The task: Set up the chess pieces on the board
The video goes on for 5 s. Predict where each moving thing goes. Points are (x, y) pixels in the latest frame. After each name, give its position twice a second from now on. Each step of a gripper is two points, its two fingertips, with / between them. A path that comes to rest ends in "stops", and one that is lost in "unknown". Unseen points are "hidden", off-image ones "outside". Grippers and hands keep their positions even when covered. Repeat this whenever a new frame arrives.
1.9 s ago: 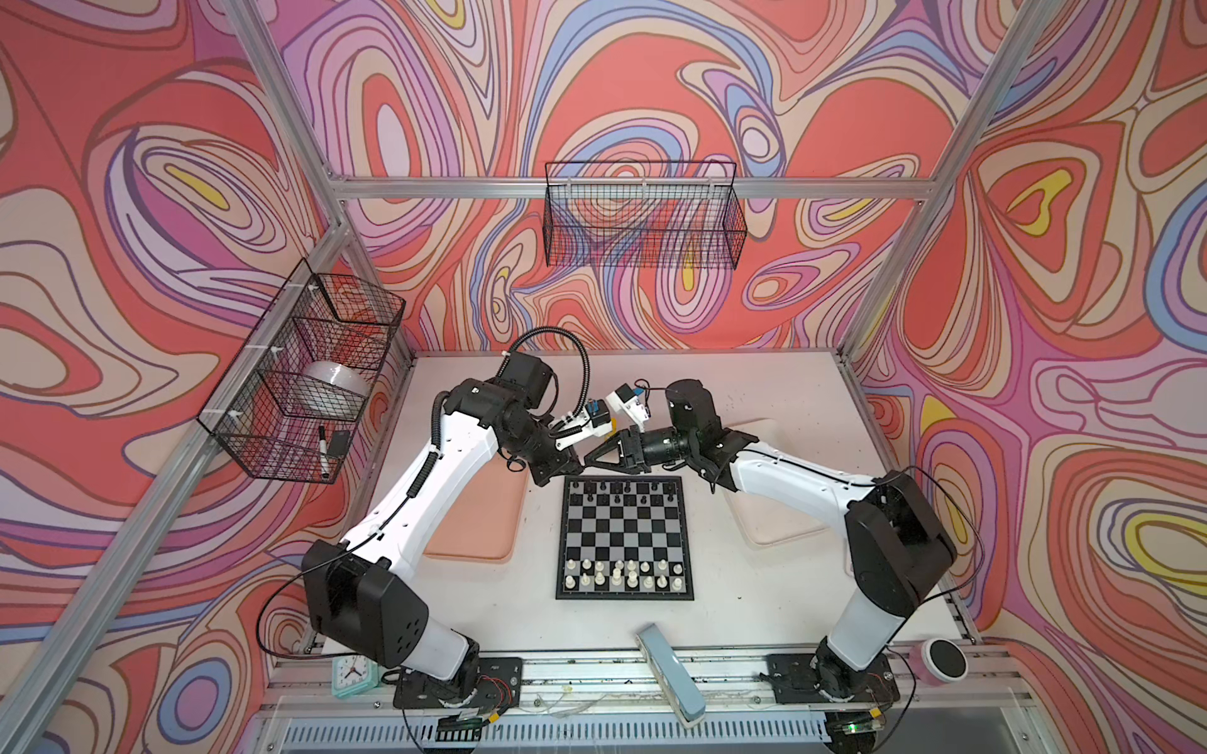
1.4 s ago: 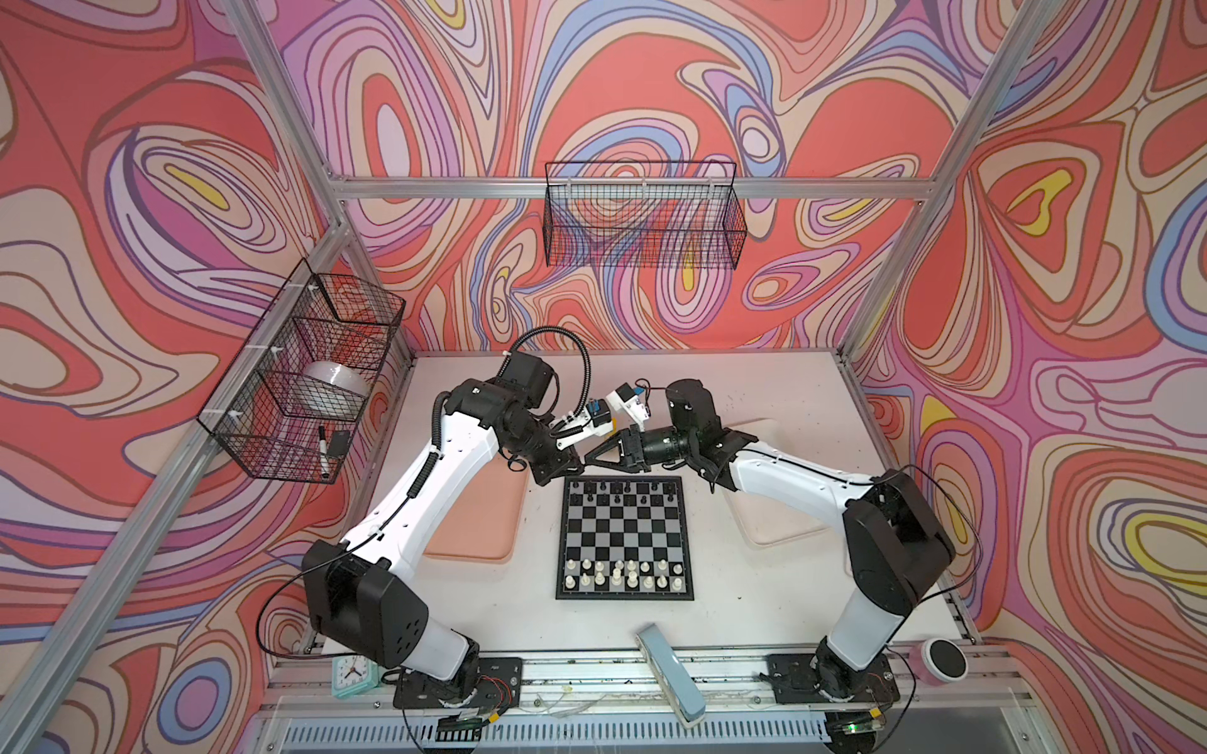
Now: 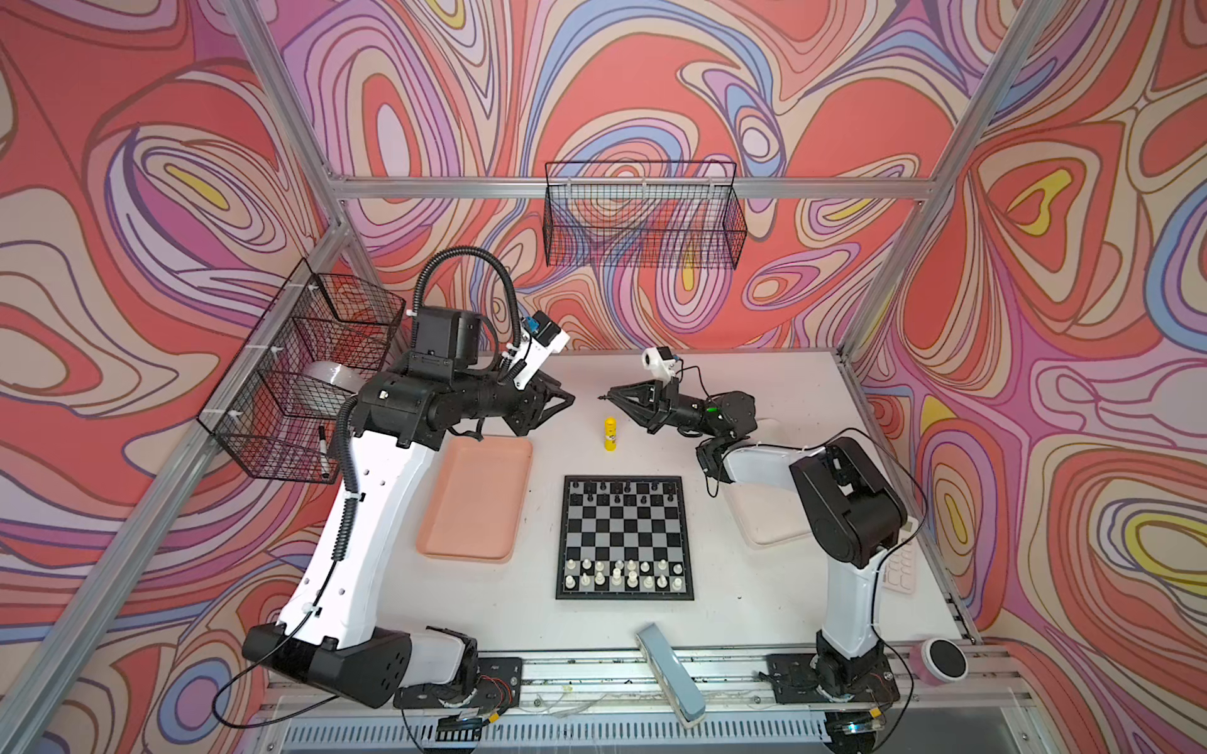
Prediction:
black chess pawn: (605, 398) (615, 371) (619, 360) (619, 360) (619, 360) (619, 360) (619, 360) (620, 361) (625, 363) (627, 370) (624, 390)
robot's left gripper: (562, 384)/(573, 396) (580, 359)/(589, 364) (597, 348)/(603, 351) (612, 356)/(616, 357) (614, 356)/(618, 358) (616, 358)/(621, 359) (619, 359)/(620, 359) (620, 360)/(623, 361) (622, 361)/(623, 361) (622, 369)/(622, 369) (613, 384)/(614, 384)
robot's right gripper: (611, 391)/(610, 393) (625, 360)/(623, 362) (628, 354)/(626, 356) (629, 353)/(626, 355) (629, 354)/(627, 356) (629, 355)/(627, 357) (629, 355)/(627, 357) (629, 357)/(627, 359) (631, 356)/(626, 360) (637, 353)/(626, 362) (696, 351)/(686, 362)

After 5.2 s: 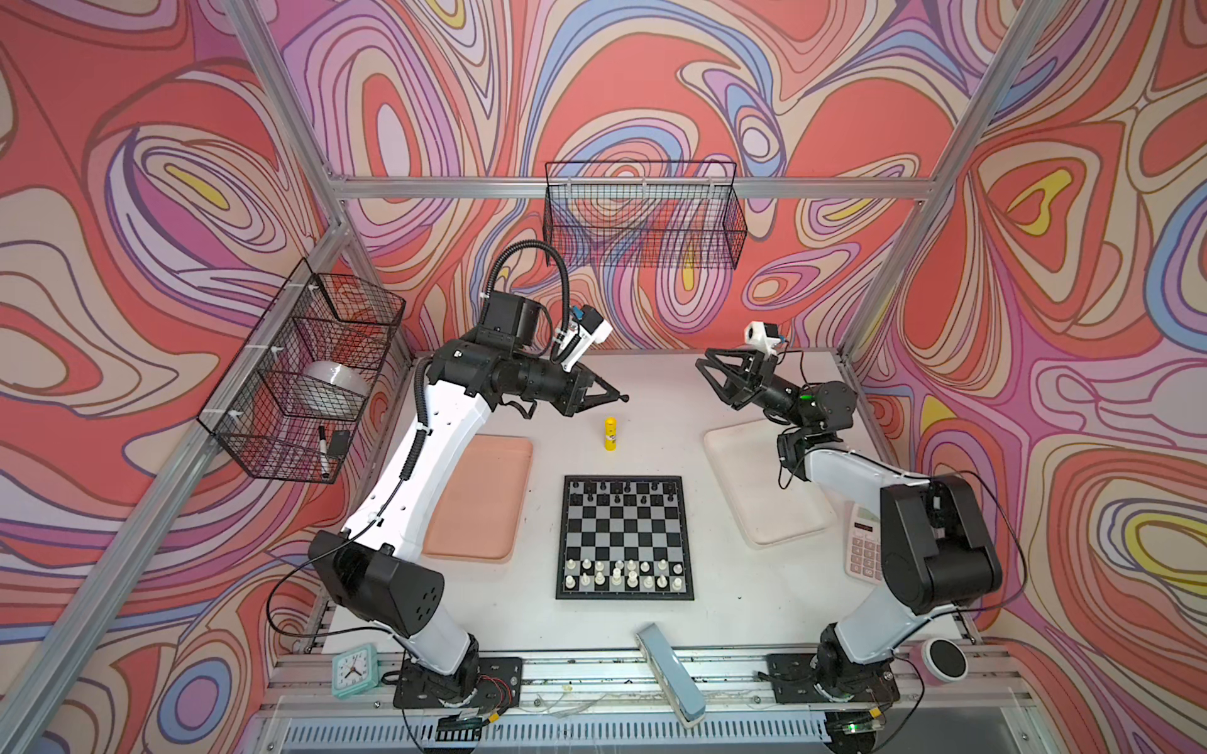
black chess pawn: (622, 398) (640, 422) (653, 444) (645, 458) (637, 471) (638, 482) (641, 492) stops
robot's left gripper: (618, 393)/(618, 393) (638, 415)/(638, 415) (657, 438)/(657, 438) (647, 455)/(648, 456) (641, 464)/(641, 464) (639, 468)/(639, 468) (645, 476)/(645, 476) stops
robot's right gripper: (705, 352)/(696, 362) (713, 379)/(719, 387) (734, 433)/(747, 439) (739, 456)/(753, 463) (739, 466)/(753, 473) (739, 467)/(753, 473) stops

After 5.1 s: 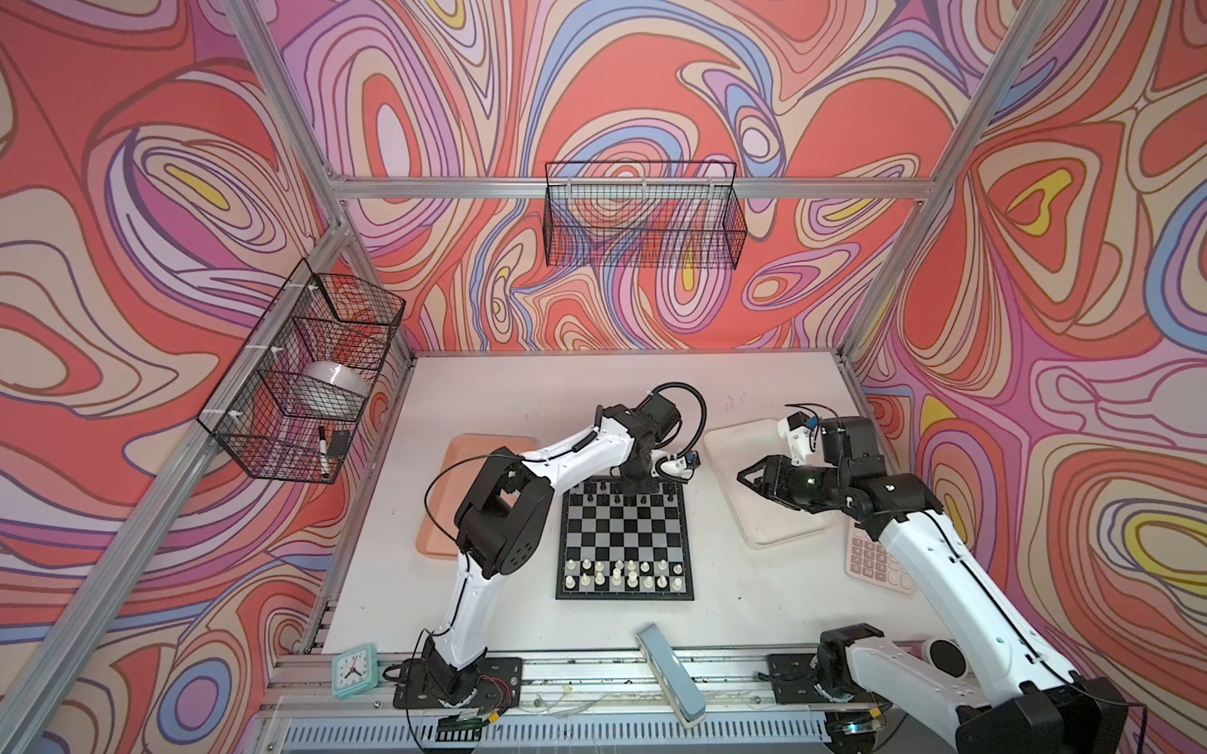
robot's left gripper: (645, 481)/(645, 481) (646, 480)/(646, 480) (646, 478)/(647, 482) (645, 479)/(647, 486) (644, 478)/(645, 487) (648, 471)/(649, 480) (651, 463)/(652, 474) (624, 397)/(640, 428) (520, 416)/(558, 435) (456, 442)/(503, 443) (469, 465)/(513, 468)
robot's right gripper: (738, 476)/(753, 483) (738, 477)/(752, 483) (738, 476)/(752, 483) (737, 476)/(752, 482) (737, 476)/(752, 482) (737, 476)/(752, 482) (739, 458)/(754, 464) (749, 400)/(789, 414) (770, 380)/(817, 386) (773, 414)/(822, 417) (776, 425)/(824, 430)

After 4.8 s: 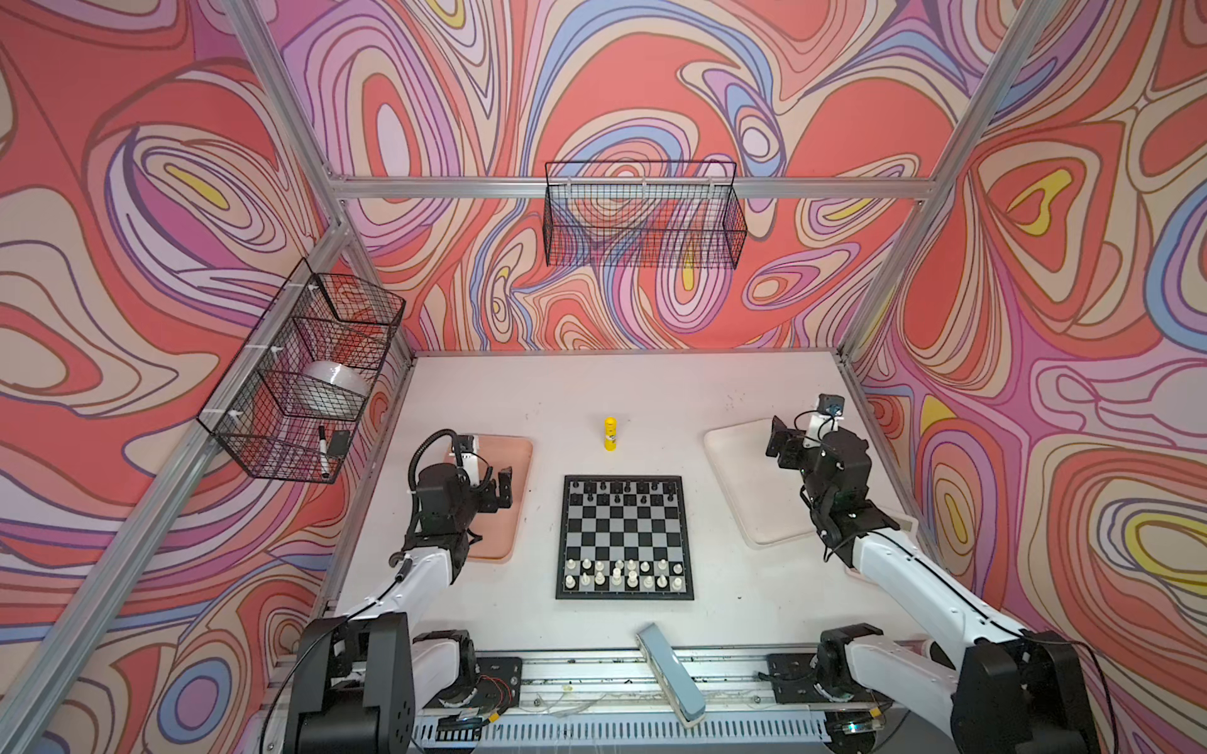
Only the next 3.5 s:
robot's right gripper: (774, 419)/(823, 423) (778, 434)/(826, 440) (781, 437)/(829, 443) (775, 441)/(819, 448) (763, 430)/(804, 434) stops

